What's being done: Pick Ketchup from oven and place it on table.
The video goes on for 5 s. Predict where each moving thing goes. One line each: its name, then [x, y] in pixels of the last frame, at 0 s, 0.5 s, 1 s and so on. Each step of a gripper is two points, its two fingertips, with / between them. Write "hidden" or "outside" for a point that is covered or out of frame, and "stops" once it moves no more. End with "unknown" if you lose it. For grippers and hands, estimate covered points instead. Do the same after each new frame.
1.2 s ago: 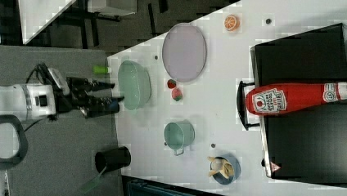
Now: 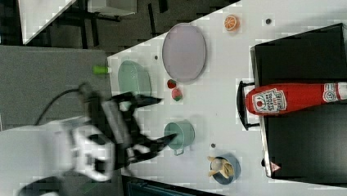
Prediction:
red plush ketchup bottle: [294, 97] [295, 97] [297, 97] [298, 97] [300, 95] [264, 90] [191, 80] [152, 84] [136, 93] [186, 97] [208, 101]
robot gripper: [162, 100]/[177, 135] [201, 95]/[209, 128] [240, 90]/[242, 121] [264, 87]/[263, 115] [269, 87]/[269, 110] [240, 83]/[242, 104] [179, 76]/[185, 97] [145, 87]/[153, 103] [131, 100]/[139, 112] [176, 101]/[185, 115] [196, 105]/[205, 119]

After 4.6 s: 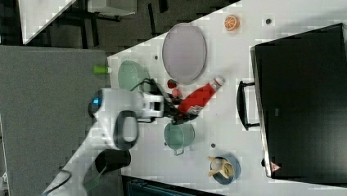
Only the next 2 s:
red plush ketchup bottle: [200, 98] [211, 102] [213, 105] [216, 108] [217, 110]
robot gripper: [188, 102]/[197, 116] [197, 106]/[206, 120] [163, 100]/[173, 117] [129, 94]/[140, 114] [101, 89]/[112, 112]

